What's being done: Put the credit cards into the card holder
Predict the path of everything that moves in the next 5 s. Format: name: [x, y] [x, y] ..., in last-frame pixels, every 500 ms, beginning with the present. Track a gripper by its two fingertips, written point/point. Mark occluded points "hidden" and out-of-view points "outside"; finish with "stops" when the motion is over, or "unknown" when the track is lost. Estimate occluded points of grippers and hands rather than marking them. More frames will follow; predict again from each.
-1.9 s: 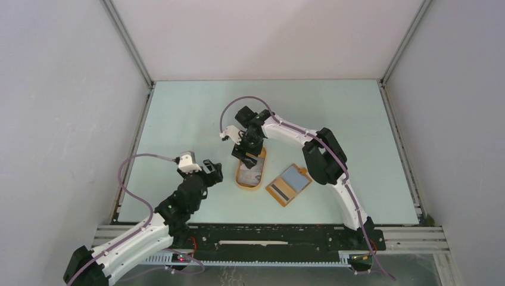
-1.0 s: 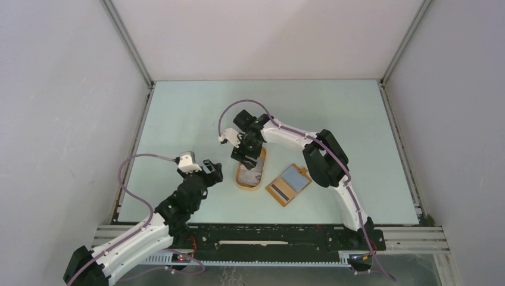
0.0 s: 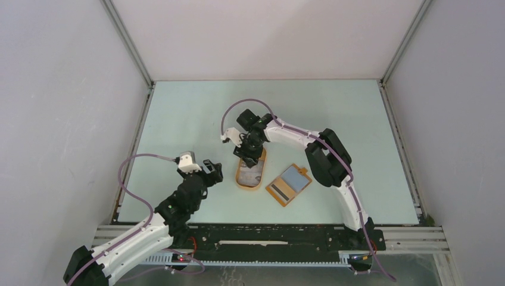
robot's right gripper: [249, 167]/[251, 160] [251, 169]/[252, 166] [250, 171]/[251, 167] [251, 177]/[252, 171] [249, 178]/[250, 174] [252, 174]/[253, 171] [253, 172]/[254, 170] [248, 173]/[249, 170] stops

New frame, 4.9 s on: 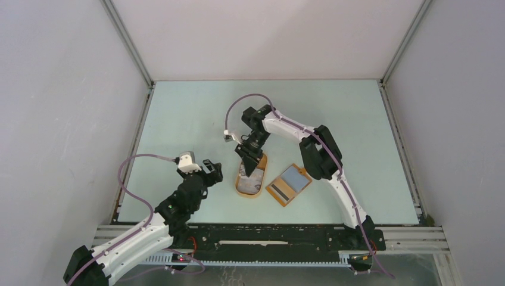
robot's right gripper: [248, 175]/[249, 172] [250, 173]/[251, 170] [251, 170]/[252, 168] [251, 169]/[252, 167] [252, 167]/[252, 167] [251, 163]/[251, 163] [252, 162]/[252, 162] [252, 163]/[252, 163] [253, 162]/[253, 162] [252, 165]/[253, 164] [249, 172]/[251, 170]

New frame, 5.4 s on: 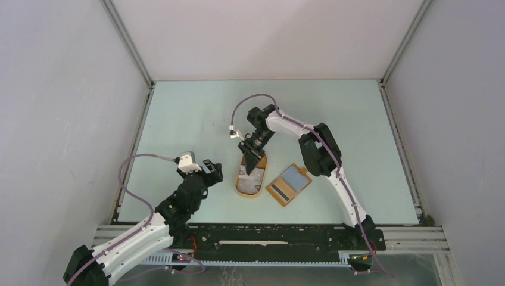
silver credit card: [252, 175] [252, 175] [252, 175] [252, 175] [252, 174] [252, 173] [253, 170] [253, 167] [254, 165] [264, 156] [274, 155]
robot's left gripper: [202, 168]/[219, 164] [202, 168]/[219, 164] [202, 168]/[219, 164] [202, 168]/[219, 164] [202, 168]/[219, 164] [202, 168]/[219, 164] [202, 168]/[219, 164] [202, 168]/[219, 164] [202, 168]/[219, 164] [205, 161]/[221, 158] [238, 160]/[247, 167]
robot's right gripper: [248, 173]/[249, 172] [249, 171]/[250, 170] [250, 169]/[252, 168] [251, 168]/[252, 167] [252, 166]/[252, 166] [252, 165]/[252, 165] [253, 161]/[253, 161] [254, 162]/[254, 162] [254, 155]/[254, 155] [260, 146]/[260, 146] [284, 151]/[284, 151]

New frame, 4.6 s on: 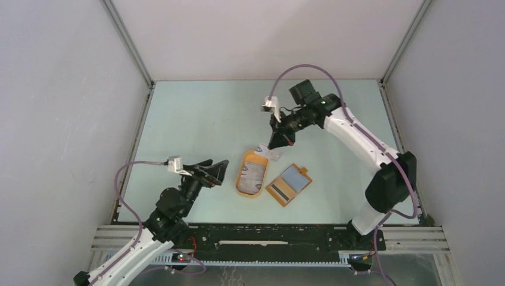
silver credit card: [269, 152] [276, 155] [281, 161] [280, 172] [279, 182] [282, 189] [288, 190] [288, 189] [280, 187] [269, 185] [258, 182]
robot's left gripper: [213, 160]/[227, 160] [249, 164]/[257, 171] [269, 155]/[274, 158] [274, 152]/[274, 152] [273, 175]/[273, 175] [277, 186]/[277, 186] [285, 185]/[285, 185] [285, 183]/[285, 183] [280, 187]/[280, 187] [271, 185]/[271, 185] [253, 177]/[253, 177]
robot's right gripper: [268, 148]/[268, 148] [284, 151]/[284, 151] [283, 150]/[283, 150] [283, 153]/[282, 149] [300, 154]/[306, 146] [301, 167]/[306, 163] [301, 170]/[306, 167] [301, 175]/[305, 172] [303, 179]/[307, 176] stops

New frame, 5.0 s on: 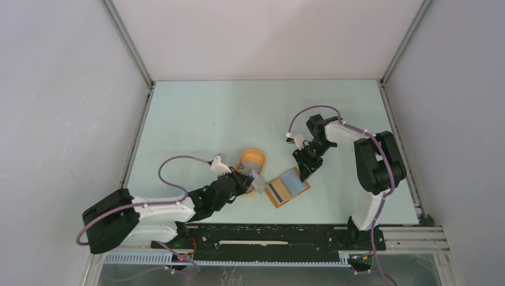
silver credit card: [257, 182] [271, 188] [282, 188] stops
robot's left gripper: [252, 177]/[252, 177] [264, 183]/[264, 183] [279, 182]/[279, 182] stops

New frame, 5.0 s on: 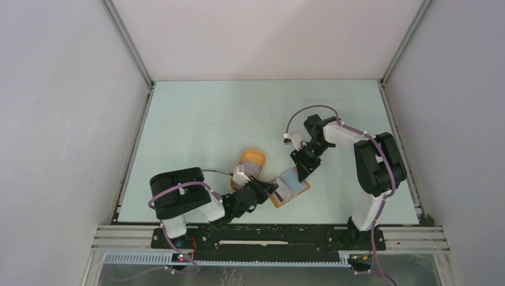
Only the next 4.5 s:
silver credit card: [282, 190] [285, 190] [283, 189] [286, 186] [288, 187] [289, 188] [290, 188] [291, 188] stops
robot's left gripper: [277, 184]/[277, 184] [279, 185]/[279, 185] [276, 184]/[276, 184] [279, 182]/[279, 182] [282, 185]/[282, 185] [283, 185]/[283, 185] [283, 186]/[283, 186] [285, 185]/[285, 185] stops

